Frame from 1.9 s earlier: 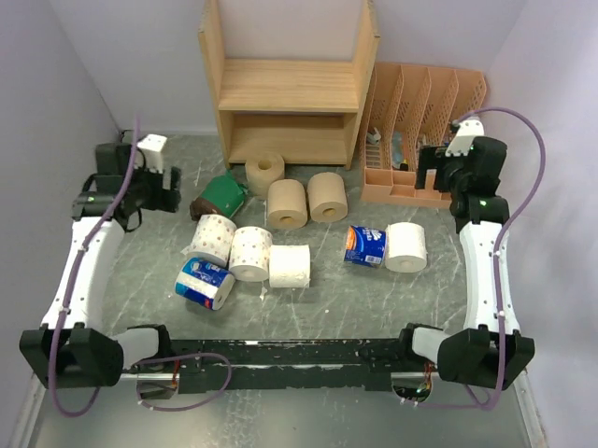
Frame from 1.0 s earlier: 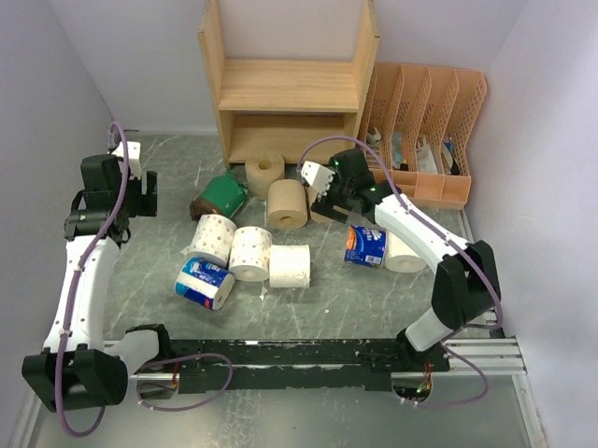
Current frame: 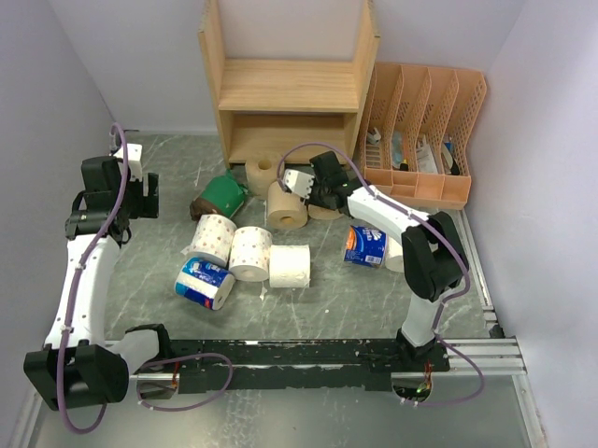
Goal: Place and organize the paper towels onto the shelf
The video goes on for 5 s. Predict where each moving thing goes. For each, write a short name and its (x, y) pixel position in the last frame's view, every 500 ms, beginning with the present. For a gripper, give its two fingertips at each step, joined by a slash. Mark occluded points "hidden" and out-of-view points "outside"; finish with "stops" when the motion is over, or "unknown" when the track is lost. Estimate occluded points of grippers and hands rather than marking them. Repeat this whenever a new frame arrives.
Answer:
brown paper roll: (326, 195) (327, 189) (330, 177) (341, 138) (342, 89) (340, 73) stops
robot's right gripper: (325, 200)/(327, 192) (329, 193)/(330, 191) (338, 183)/(341, 182) (347, 139)/(350, 140) (353, 84)/(354, 87) (353, 84)/(354, 87) (347, 51)/(357, 79) (330, 112)/(357, 96) (301, 210)/(313, 180) (291, 221)/(298, 191) (288, 222)/(294, 198)

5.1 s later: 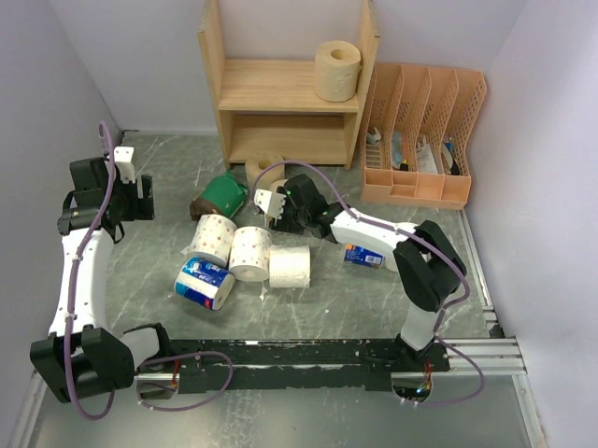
brown paper roll: (287, 204) (287, 204) (288, 203) (295, 177) (299, 138) (302, 97) (300, 82) (296, 80) stops
robot's right gripper: (288, 221)/(293, 201) (290, 208)/(291, 205) (297, 192)/(298, 190) (307, 172)/(310, 171) (327, 125)/(329, 126) (323, 81)/(325, 83) (315, 84)/(318, 86) (302, 60)/(324, 76) (306, 92)/(314, 85) (271, 108)/(292, 84) (287, 198)/(301, 169)

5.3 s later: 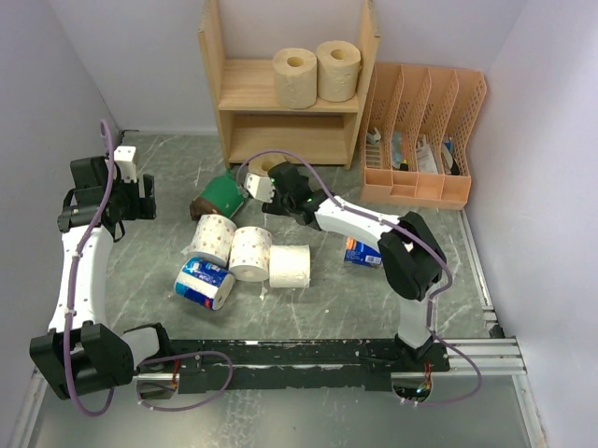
brown paper roll: (268, 176) (268, 176) (268, 176) (268, 176) (268, 176) (265, 172) (253, 153) (241, 133) (246, 104) (254, 84) (251, 78)
robot's right gripper: (289, 201)/(294, 180) (271, 193)/(273, 181) (269, 198)/(270, 196) (271, 197)/(274, 172) (265, 199)/(267, 175) (262, 177)/(262, 175) (267, 171)/(268, 168) (238, 152)/(238, 149) (239, 114)/(240, 111) (244, 96)/(245, 94) (241, 93)/(242, 88)

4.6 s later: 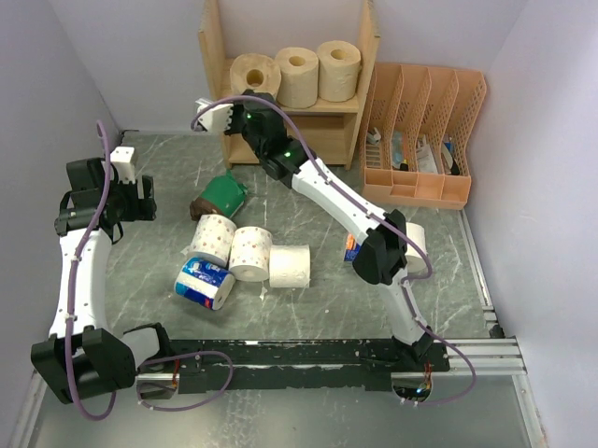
green and brown wrapped roll: (219, 198) (219, 198) (219, 198) (219, 198) (219, 198) (219, 198) (219, 198) (221, 198) (225, 188) (216, 131) (240, 128)
robot's left gripper: (124, 205)/(155, 207) (125, 205)/(155, 207) (123, 204)/(154, 206) (179, 204)/(202, 221) (186, 176)/(196, 201) (192, 189)/(194, 217) (197, 187)/(197, 215) (212, 188)/(211, 212) (215, 200)/(215, 201) (205, 133)/(205, 133) (229, 131)/(230, 131)
robot's right gripper: (245, 93)/(246, 91) (240, 93)/(242, 82) (229, 97)/(238, 66) (307, 178)/(315, 139) (374, 249)/(398, 229) (382, 236)/(409, 221) (383, 233)/(410, 218) (384, 232)/(411, 217) (386, 231)/(413, 216) stops

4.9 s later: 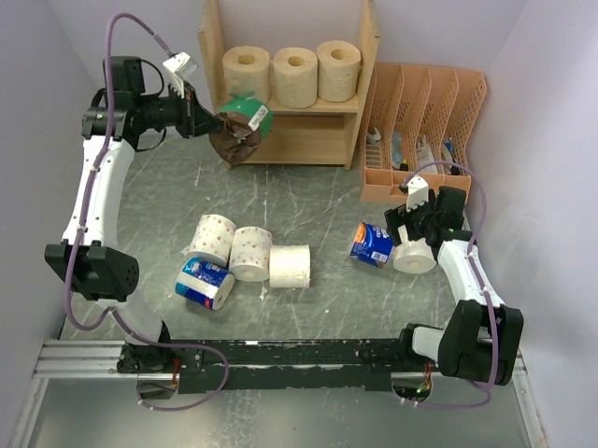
brown paper roll: (247, 77) (249, 71) (251, 66) (253, 58) (252, 51) stops
green and brown wrapped roll: (240, 130) (242, 113) (243, 97) (244, 81) (241, 74) stops
robot's left gripper: (225, 125)/(225, 125) (223, 124)/(223, 124) (222, 104)/(222, 103) (235, 85)/(235, 85) (236, 81)/(236, 79) (241, 89)/(249, 57) (225, 43)/(237, 13) (183, 31)/(218, 27) (184, 169)/(208, 190) (170, 210)/(194, 228) (161, 218)/(187, 233)
robot's right gripper: (388, 231)/(416, 217) (388, 232)/(417, 218) (389, 231)/(417, 218) (396, 233)/(426, 222) (396, 233)/(426, 222) (396, 233)/(425, 222) (396, 233)/(425, 222) (400, 222)/(431, 213) (346, 203)/(365, 172) (323, 248)/(332, 233) (305, 263)/(315, 257)

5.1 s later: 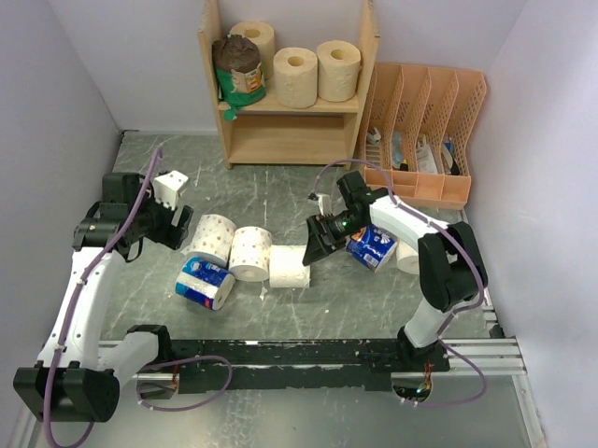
plain white paper roll: (290, 266) (287, 257) (320, 207) (345, 210) (337, 219) (337, 219) (337, 219) (337, 219) (340, 202) (331, 170) (328, 147)
robot's left gripper: (161, 218)/(187, 233) (163, 217)/(189, 232) (165, 218)/(190, 233) (166, 218)/(191, 233) (169, 219)/(194, 234) stops
robot's right gripper: (303, 263)/(315, 258) (295, 260)/(298, 258) (314, 199)/(316, 196) (332, 170)/(333, 168) (347, 203)/(356, 177) (340, 233)/(345, 210) (334, 233)/(340, 210) (335, 227)/(337, 216) (339, 217)/(342, 206) (327, 179)/(330, 167) (324, 160)/(326, 148)

